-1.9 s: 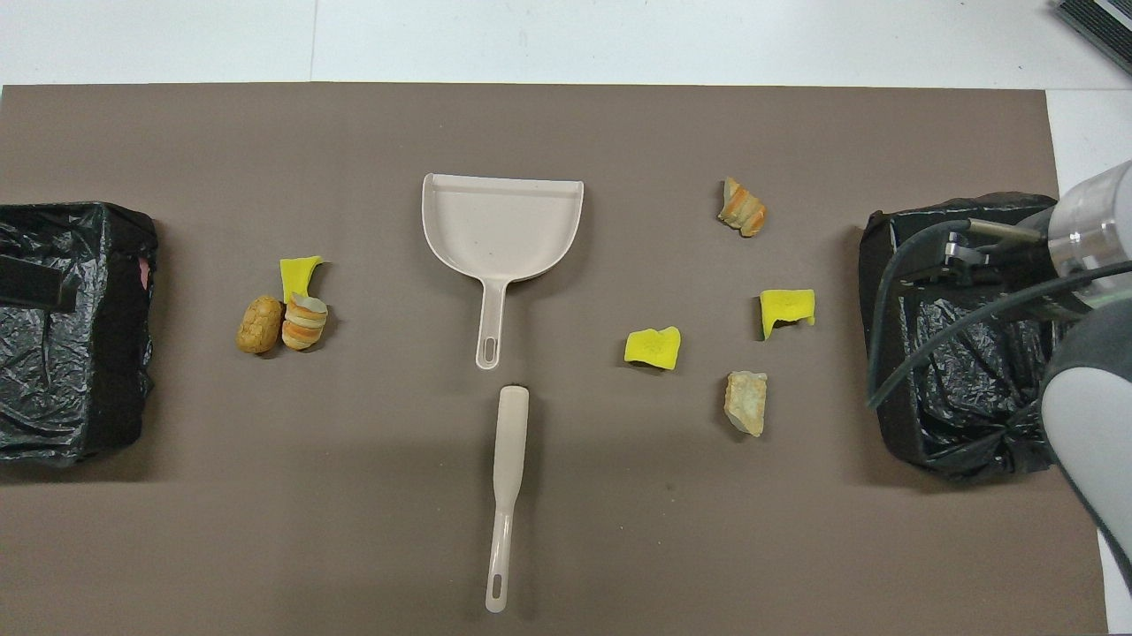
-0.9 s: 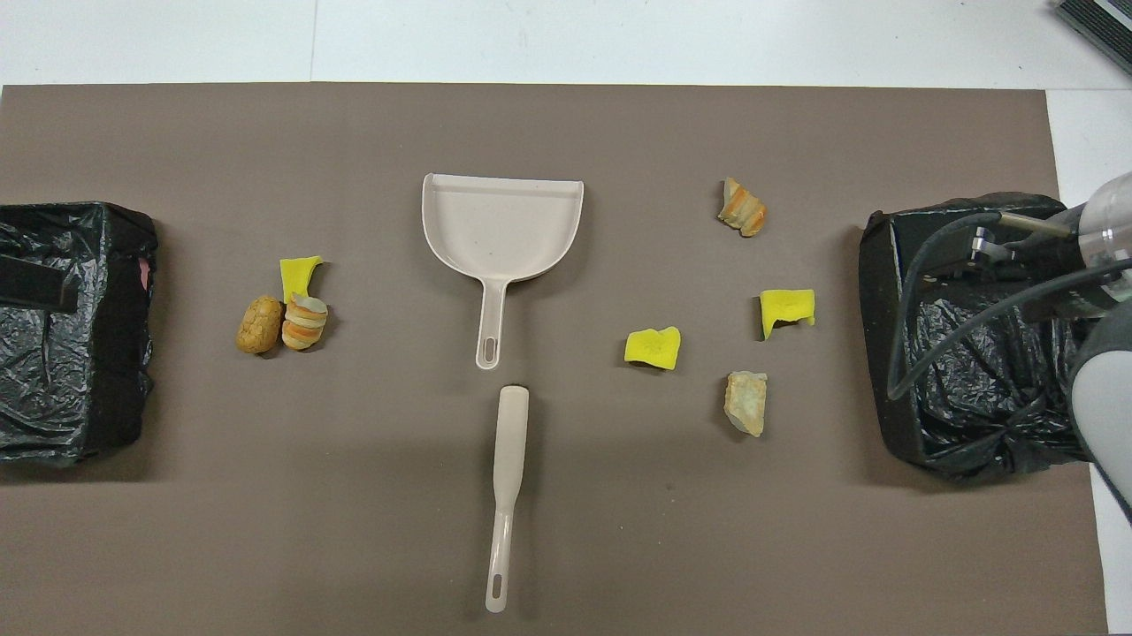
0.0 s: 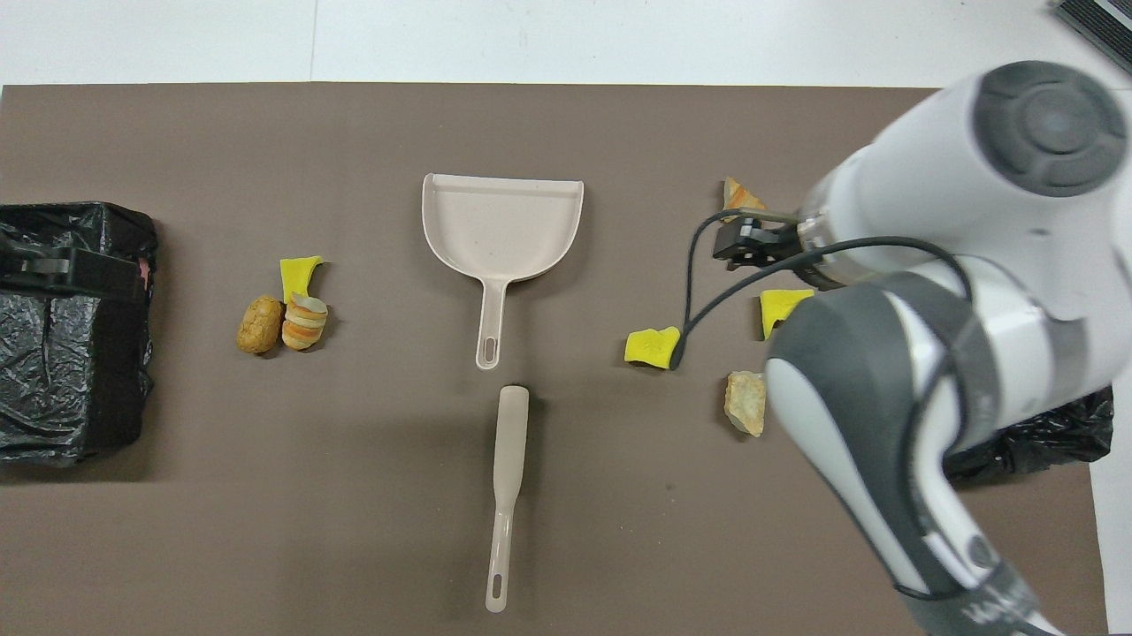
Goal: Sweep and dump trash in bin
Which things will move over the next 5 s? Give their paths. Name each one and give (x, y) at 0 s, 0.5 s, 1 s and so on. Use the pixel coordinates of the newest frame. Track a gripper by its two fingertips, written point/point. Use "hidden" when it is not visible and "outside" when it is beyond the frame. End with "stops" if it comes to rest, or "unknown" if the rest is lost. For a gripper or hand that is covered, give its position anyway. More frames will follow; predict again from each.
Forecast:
beige dustpan: (501, 242) (501, 242) (501, 242) (501, 242) (507, 240) (517, 207) (500, 196) (488, 229) (501, 262) (506, 281) (506, 285)
robot's left gripper: (131, 288)/(28, 283) (291, 366)/(201, 357) (365, 493)/(283, 471) (404, 530)/(324, 506) (418, 528)/(340, 509) (421, 523)/(342, 504) (495, 511)/(424, 492) (538, 521)/(473, 504) (539, 541)/(473, 526) (532, 545)/(471, 533) (508, 544)/(488, 540)
robot's right gripper: (820, 279)/(736, 261) (640, 292)/(568, 274) (561, 307)/(495, 294) (528, 326)/(466, 319) (509, 325)/(486, 322) (527, 295)/(505, 292) (548, 273)/(526, 280) (570, 280)/(555, 297) (599, 256)/(596, 279) (601, 262)/(601, 284) (599, 265)/(599, 287)

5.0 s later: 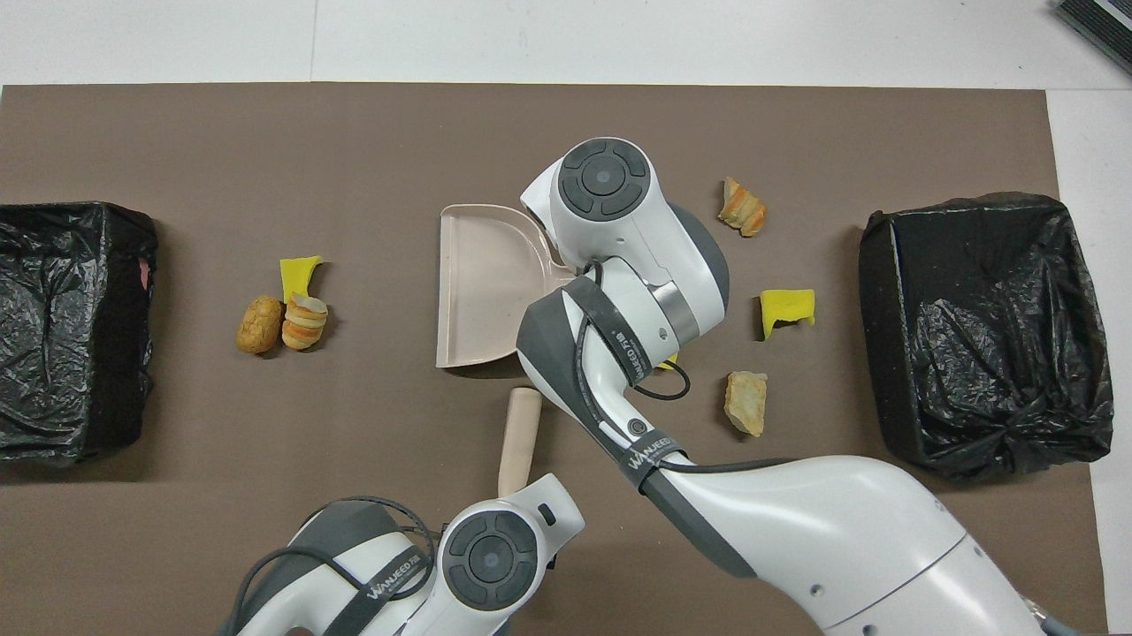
beige hand brush: (511, 493) (476, 496) (324, 486) (214, 416) (217, 388) (275, 378) (364, 367) (409, 355) (357, 332) (320, 319) (390, 341)
brown potato-like piece: (260, 325) (260, 325) (260, 325) (260, 325) (260, 325) (306, 317) (396, 306) (456, 298) (462, 297) (461, 297) (477, 304)
striped bread roll: (304, 322) (304, 322) (304, 322) (304, 322) (304, 322) (344, 314) (429, 299) (487, 290) (495, 290) stops
yellow sponge scrap: (299, 277) (299, 277) (299, 277) (299, 277) (299, 277) (316, 273) (354, 267) (379, 263) hidden (390, 288) (434, 306)
robot's left gripper: (509, 544)/(488, 540) (476, 550)/(456, 547) (329, 555)/(305, 557) (225, 456)/(204, 465) (228, 434)/(209, 440) (280, 423)/(261, 426) (379, 410)/(361, 413) (440, 413)/(421, 414) (357, 381)/(337, 383) (320, 363)/(301, 366) (408, 389)/(390, 390)

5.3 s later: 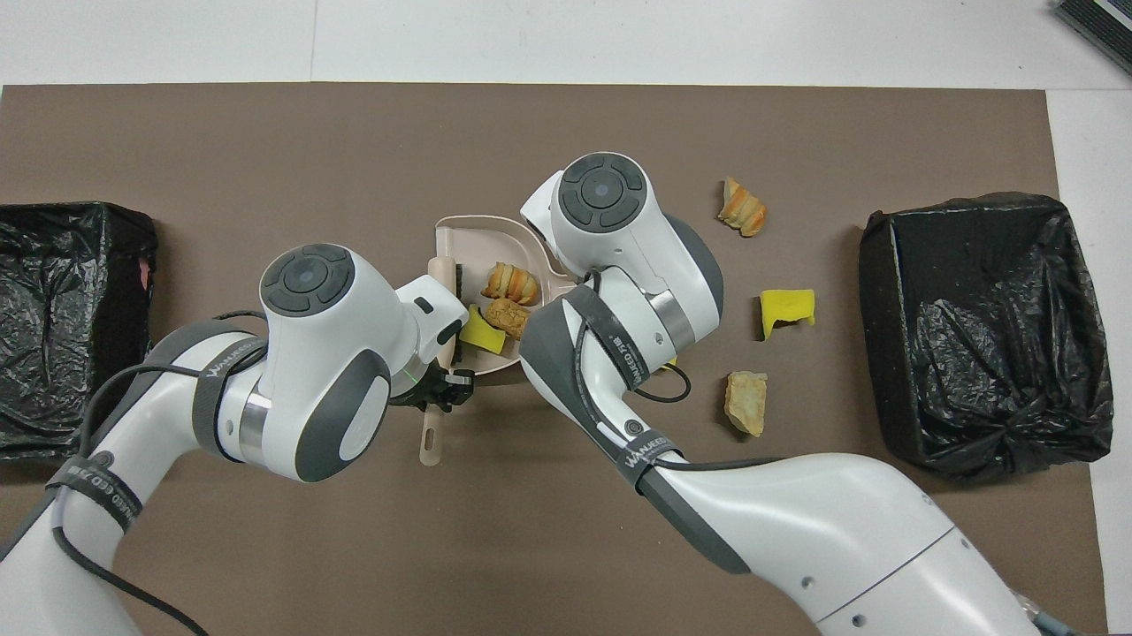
beige dustpan: (502, 295) (503, 295) (522, 280) (613, 234) (780, 210) (937, 284) (1031, 337) (1062, 342) (1076, 335) (1100, 328) (1108, 295)
beige hand brush: (439, 353) (413, 357) (392, 406) (442, 475) (472, 498) (476, 486) (475, 478) stops
brown potato-like piece: (509, 318) (510, 318) (528, 305) (618, 267) (786, 248) (949, 317) (1043, 364) (1019, 368) (966, 359) (976, 354) (978, 355)
striped bread roll: (511, 283) (512, 283) (529, 270) (617, 227) (778, 203) (932, 270) (1028, 318) (1011, 325) (962, 320) stops
yellow sponge scrap: (481, 330) (480, 329) (497, 316) (581, 274) (743, 257) (907, 330) (1001, 377) (999, 392) (973, 397) stops
robot's left gripper: (445, 402)/(427, 402) (426, 397)/(406, 398) (399, 467)/(376, 468) (460, 533)/(438, 534) (486, 549)/(466, 551) (488, 537)/(469, 538) (488, 525)/(470, 527) (489, 525)/(470, 528) (490, 525)/(469, 528) (505, 522)/(454, 528) (495, 463)/(425, 476)
robot's right gripper: (598, 272)/(599, 294) (598, 272)/(599, 294) (606, 266)/(606, 287) (721, 215)/(719, 239) (910, 197)/(909, 224) (1085, 258)/(1089, 285) outside outside outside outside outside

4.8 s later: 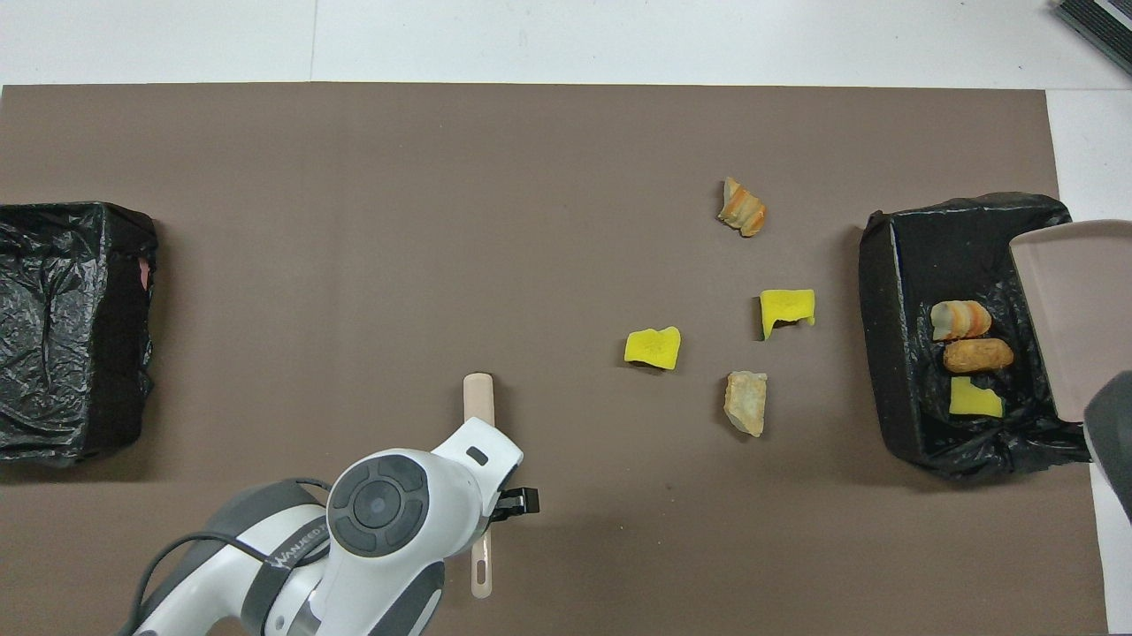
beige dustpan: (1121, 318) (1093, 271) (933, 213) (756, 152) (636, 131) (554, 166) (471, 213) (466, 226) (474, 221) stops
robot's left gripper: (516, 506)/(447, 515) (438, 409)/(365, 427) (288, 369)/(208, 381) (182, 335)/(92, 345) (130, 329)/(26, 336) (137, 333)/(34, 335) (136, 331)/(34, 333) (136, 331)/(33, 332) (136, 331)/(33, 332) (138, 303)/(37, 305) (231, 224)/(143, 237)
robot's right gripper: outside outside (1095, 237)/(1080, 268) (835, 247)/(810, 266) (666, 226)/(640, 231) (547, 261)/(523, 261) (489, 300)/(466, 301) (487, 305)/(465, 306) (509, 278)/(465, 276) (515, 341)/(447, 339) (531, 481)/(459, 487)

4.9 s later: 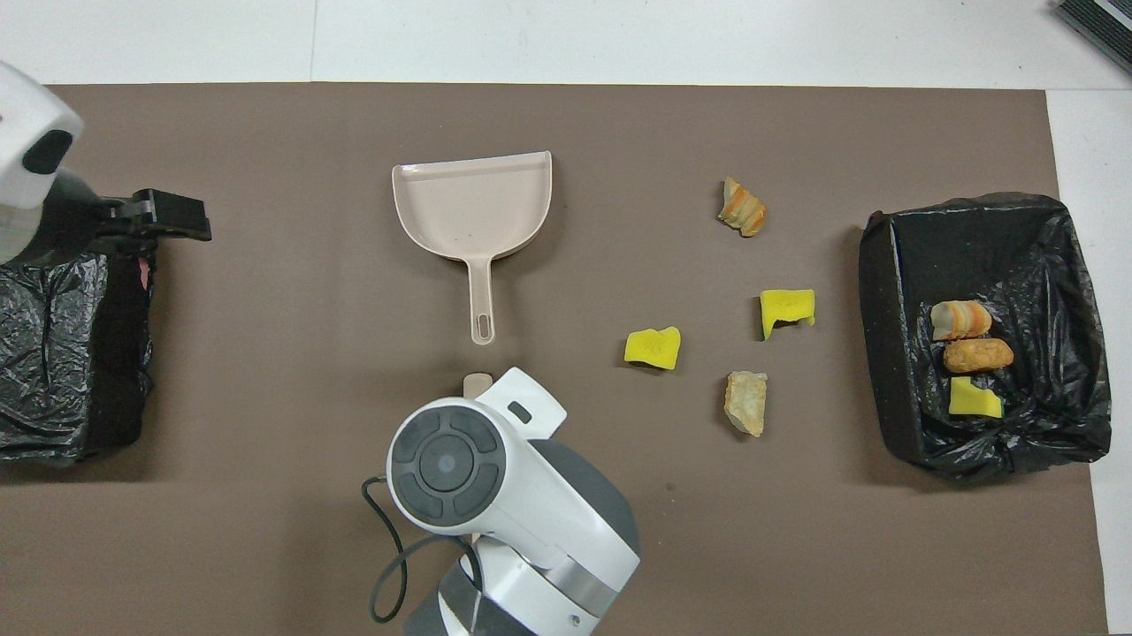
beige dustpan: (474, 221) (474, 221) (474, 221) (474, 221) (473, 221) (469, 219) (463, 203) (442, 253) (451, 318) (454, 353) (477, 348)
beige hand brush: (479, 477) (479, 477) (478, 477) (483, 478) (545, 479) (671, 480) (761, 458) (770, 448) (697, 384) (692, 348) (781, 314)
rounded yellow sponge scrap: (653, 348) (653, 348) (653, 348) (653, 348) (653, 348) (653, 348) (653, 348) (653, 348) (628, 337) stops
notched yellow sponge scrap: (787, 311) (787, 311) (787, 311) (787, 311) (787, 311) (787, 311) (787, 311) (787, 311) (762, 307) (752, 295) hidden
pale bread chunk: (746, 403) (746, 403) (746, 403) (746, 403) (746, 403) (746, 403) (746, 403) (746, 403) (688, 344) hidden (672, 323)
robot's left gripper: (203, 228)/(113, 241) (359, 189)/(286, 209) (471, 231)/(403, 243) (501, 282)/(436, 290) (501, 299)/(443, 305) (484, 304)/(463, 305) (432, 296)/(411, 288) (351, 331)/(334, 314) (346, 366)/(339, 344) (344, 392)/(339, 370) (375, 390)/(369, 368)
robot's right gripper: (528, 465)/(453, 470) (513, 529)/(448, 537) (504, 540)/(464, 546) (492, 541)/(473, 543) (547, 541)/(527, 540) (671, 559)/(650, 553) (750, 527)/(730, 519) (757, 519)/(739, 509) (679, 454)/(663, 445) (678, 410)/(660, 402) (772, 376)/(752, 374)

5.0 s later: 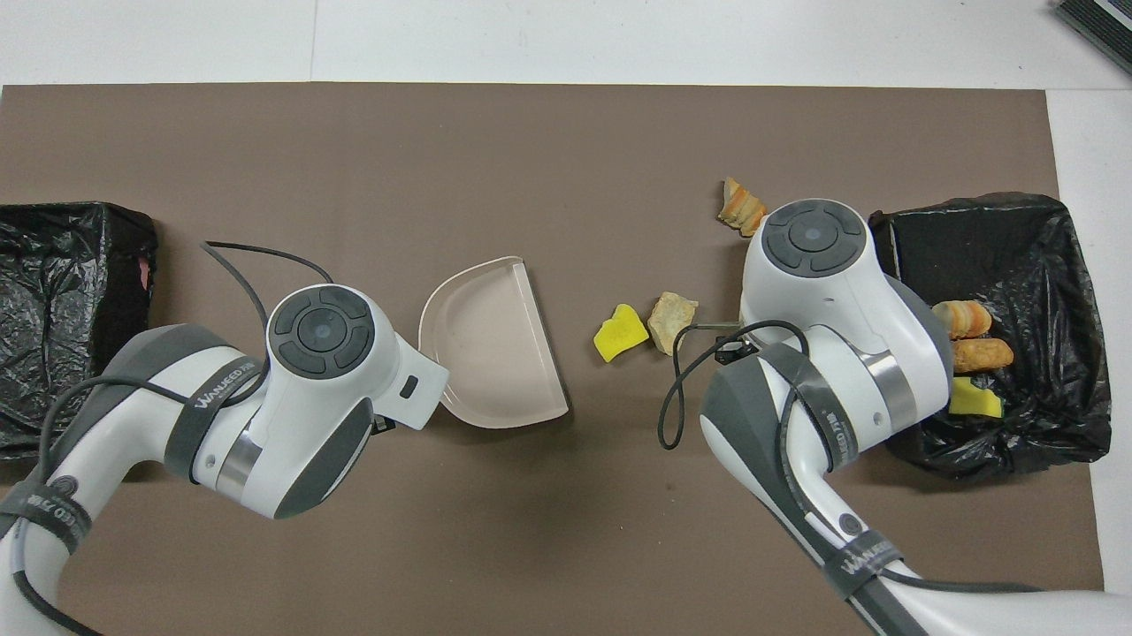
beige dustpan: (479, 348) (479, 344) (479, 339) (479, 339) (479, 339) (477, 342) (473, 349) (472, 352) (475, 371) (478, 379) (470, 372)
beige hand brush: (789, 311) (796, 287) (812, 265) (825, 298) (760, 321) (661, 350) (570, 377) (595, 339) (689, 263) (796, 207) (815, 213)
rounded yellow sponge scrap: (621, 332) (621, 332) (621, 332) (617, 334) (604, 339) (588, 366) hidden (587, 412) (590, 426) stops
notched yellow sponge scrap: hidden hidden hidden (782, 273) (710, 284) (608, 314) (508, 319) (475, 314) (480, 333) (484, 340) (474, 333)
pale bread chunk: (672, 323) (672, 323) (672, 323) (668, 324) (654, 328) hidden (612, 375) stops
robot's left gripper: (376, 391)/(370, 369) (378, 391)/(370, 370) (380, 390)/(371, 369) (380, 390)/(372, 369) (380, 390)/(372, 369) (380, 392)/(371, 371) (379, 406)/(370, 386) (380, 410)/(370, 390) (374, 423)/(368, 401) stops
robot's right gripper: (780, 375)/(759, 373) (827, 341)/(806, 344) (863, 325)/(842, 331) (902, 353)/(881, 359) (798, 377)/(779, 381) (675, 396)/(656, 400) (592, 446)/(574, 453) (604, 398)/(585, 404) (706, 307)/(688, 312) (836, 235)/(818, 243) (846, 255)/(829, 262)

